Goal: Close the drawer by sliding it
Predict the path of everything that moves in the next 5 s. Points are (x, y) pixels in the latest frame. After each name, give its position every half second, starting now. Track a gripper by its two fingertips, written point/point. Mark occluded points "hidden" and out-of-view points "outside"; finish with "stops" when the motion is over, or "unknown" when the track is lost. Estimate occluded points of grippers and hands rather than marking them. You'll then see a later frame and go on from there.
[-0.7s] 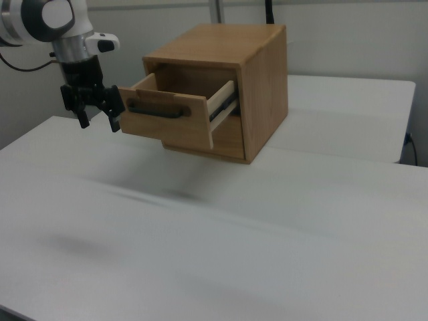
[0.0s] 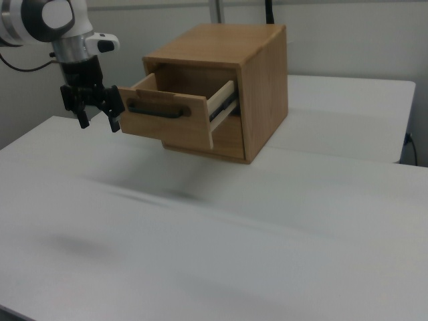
wooden drawer with black handle: (177, 108) (177, 108) (177, 108) (177, 108) (181, 104) (187, 99) (192, 93) (194, 90) stops
gripper: (117, 131)/(89, 128) (110, 135)/(98, 133) (113, 135)/(112, 135) (129, 135)/(128, 135) (148, 129)/(147, 129) (169, 113)/(168, 113) (186, 100)/(185, 99) (192, 97)/(192, 97) (193, 97)/(192, 97) (193, 105)/(192, 105) (174, 123)/(173, 123)

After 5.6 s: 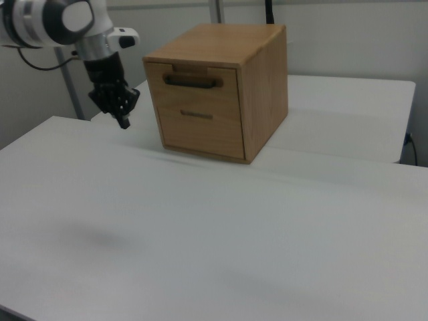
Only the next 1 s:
gripper: (128, 127)/(127, 127) (113, 131)/(105, 131) (121, 129)/(93, 125)

